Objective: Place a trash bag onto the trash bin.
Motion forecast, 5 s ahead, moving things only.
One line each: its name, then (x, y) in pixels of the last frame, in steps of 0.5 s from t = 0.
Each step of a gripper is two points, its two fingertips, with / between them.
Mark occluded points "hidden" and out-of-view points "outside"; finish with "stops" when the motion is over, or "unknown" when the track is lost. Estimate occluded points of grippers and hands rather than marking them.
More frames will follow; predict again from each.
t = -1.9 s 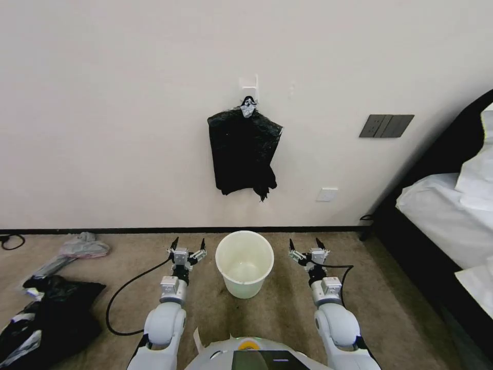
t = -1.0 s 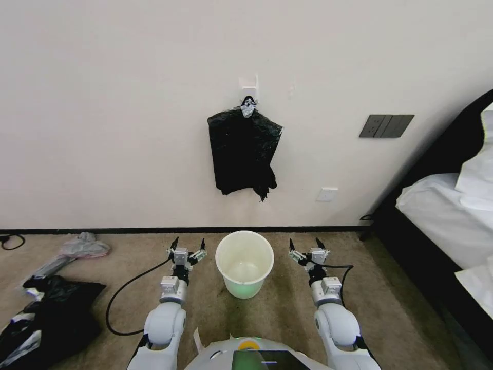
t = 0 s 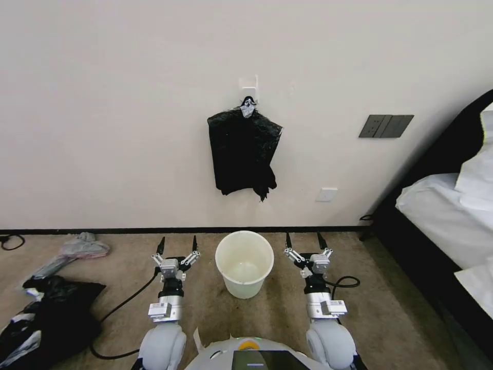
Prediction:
robot's left gripper: (164, 238)/(194, 236) (169, 238)/(199, 237) (160, 243)/(191, 241) (156, 244)/(187, 241) (157, 244)/(188, 241) (152, 243)/(183, 240) (147, 239)/(181, 236) stops
robot's right gripper: (318, 233)/(288, 233) (297, 224)/(270, 227) (258, 189)/(236, 191) (247, 157)/(232, 144) (247, 128)/(240, 104) (249, 120)/(244, 94) (248, 111)/(245, 91) (250, 103)/(248, 97) (248, 103)/(248, 103) (245, 136)/(245, 136) (239, 166)/(238, 166)

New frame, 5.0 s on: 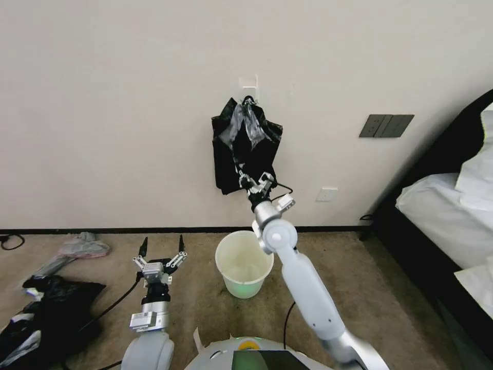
black trash bag: (246, 146) (246, 151) (246, 155) (246, 158) (246, 157) (246, 157) (247, 157) (247, 156) (246, 155) (244, 154) (242, 154)
robot's left gripper: (147, 238)/(181, 235) (153, 239)/(186, 236) (158, 238)/(191, 236) (160, 237)/(192, 236) (165, 219)/(200, 222) (199, 176)/(230, 199) (242, 162)/(263, 191) (248, 162)/(263, 190) (242, 162)/(250, 173) (238, 159)/(238, 159) (226, 141)/(227, 141)
robot's right gripper: (239, 166)/(238, 166) (239, 193)/(239, 193) (238, 213)/(238, 213) (238, 225)/(238, 225) (247, 205)/(247, 205) (250, 202)/(250, 202) (251, 201)/(251, 201) (251, 201)/(251, 201) (251, 200)/(251, 200) (250, 200)/(250, 200) (263, 199)/(255, 200)

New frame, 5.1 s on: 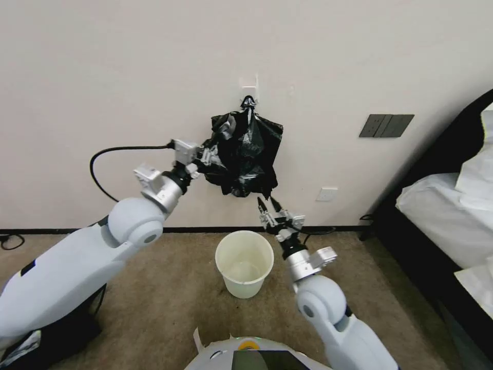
robot's left gripper: (220, 137)/(220, 137) (211, 133)/(211, 133) (214, 140)/(214, 140) (217, 130)/(218, 131) (219, 132)/(219, 132) (220, 132)/(220, 132) (221, 134)/(221, 134) (219, 139)/(219, 139) (212, 146)/(212, 146) (207, 145)/(207, 145) (207, 143)/(207, 143)
robot's right gripper: (269, 199)/(258, 200) (289, 182)/(264, 183) (260, 154)/(233, 163) (250, 149)/(225, 165) (265, 160)/(241, 181) (260, 160)/(238, 184) (256, 166)/(239, 185) (258, 168)/(252, 174) (260, 171)/(260, 171) (268, 163)/(268, 163) (284, 173)/(276, 172)

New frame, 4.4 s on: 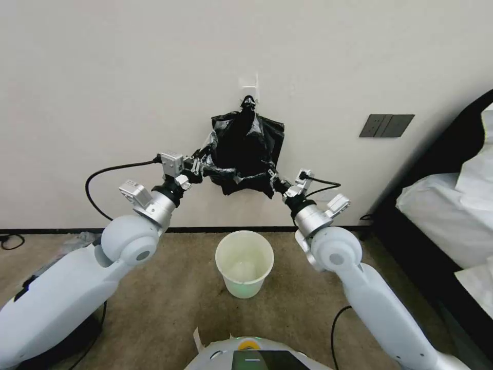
black trash bag: (240, 151) (240, 152) (240, 153) (240, 153) (240, 153) (240, 153) (241, 152) (241, 152) (242, 152) (242, 153) (242, 171)
robot's left gripper: (208, 146)/(208, 146) (206, 143)/(206, 143) (214, 143)/(214, 143) (213, 141)/(213, 141) (212, 141)/(212, 141) (212, 141)/(212, 141) (213, 139)/(213, 140) (216, 140)/(216, 140) (216, 139)/(216, 139) (215, 141)/(215, 141) (209, 153)/(209, 153)
robot's right gripper: (267, 164)/(267, 164) (275, 173)/(271, 171) (299, 160)/(274, 173) (293, 142)/(261, 166) (252, 137)/(223, 160) (260, 137)/(233, 161) (262, 143)/(240, 169) (267, 142)/(248, 168) (270, 152)/(262, 163) (273, 161)/(273, 161) (270, 173)/(270, 173)

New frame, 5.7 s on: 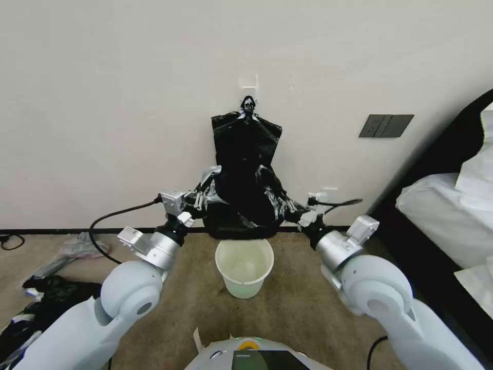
black trash bag: (243, 202) (243, 217) (244, 231) (244, 243) (245, 255) (244, 260) (242, 264) stops
robot's left gripper: (211, 178)/(211, 178) (217, 186)/(217, 186) (220, 204)/(220, 204) (222, 230)/(222, 230) (218, 251)/(218, 251) (211, 264)/(211, 264) (208, 273)/(209, 273) (207, 270)/(207, 270) (205, 266)/(211, 267) (190, 263)/(209, 267) (182, 249)/(208, 256)
robot's right gripper: (276, 192)/(276, 192) (277, 204)/(277, 204) (275, 222)/(275, 222) (272, 242)/(271, 242) (277, 260)/(277, 260) (278, 274)/(278, 274) (275, 282)/(275, 282) (273, 277)/(273, 277) (275, 277)/(270, 277) (287, 285)/(266, 284) (291, 274)/(264, 275)

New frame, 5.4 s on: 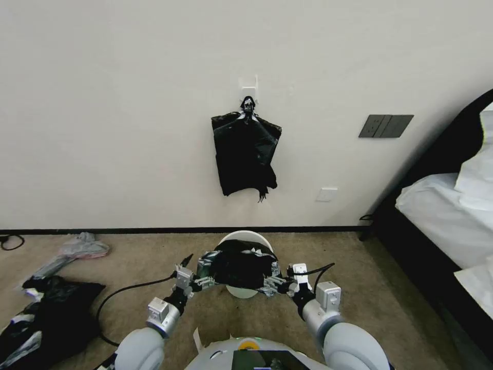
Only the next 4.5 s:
black trash bag: (240, 267) (240, 267) (240, 267) (240, 267) (241, 267) (241, 267) (235, 265) (237, 260) (241, 255) (246, 250)
pale green trash bin: (244, 263) (244, 263) (244, 263) (244, 263) (244, 263) (244, 263) (242, 260) (246, 258) (252, 255) (258, 253)
robot's left gripper: (193, 255)/(217, 264) (188, 250)/(213, 257) (169, 245)/(197, 245) (147, 249)/(179, 248) (150, 253)/(181, 251) (151, 253)/(182, 250) (151, 254)/(181, 251) (150, 252)/(180, 248) (152, 248)/(182, 244) (149, 247)/(178, 243)
robot's right gripper: (289, 265)/(263, 268) (280, 245)/(255, 250) (268, 217)/(250, 227) (262, 221)/(248, 234) (260, 228)/(249, 241) (254, 234)/(250, 239) (252, 236)/(251, 237) (263, 228)/(262, 228) (283, 235)/(281, 235) (283, 244)/(282, 243)

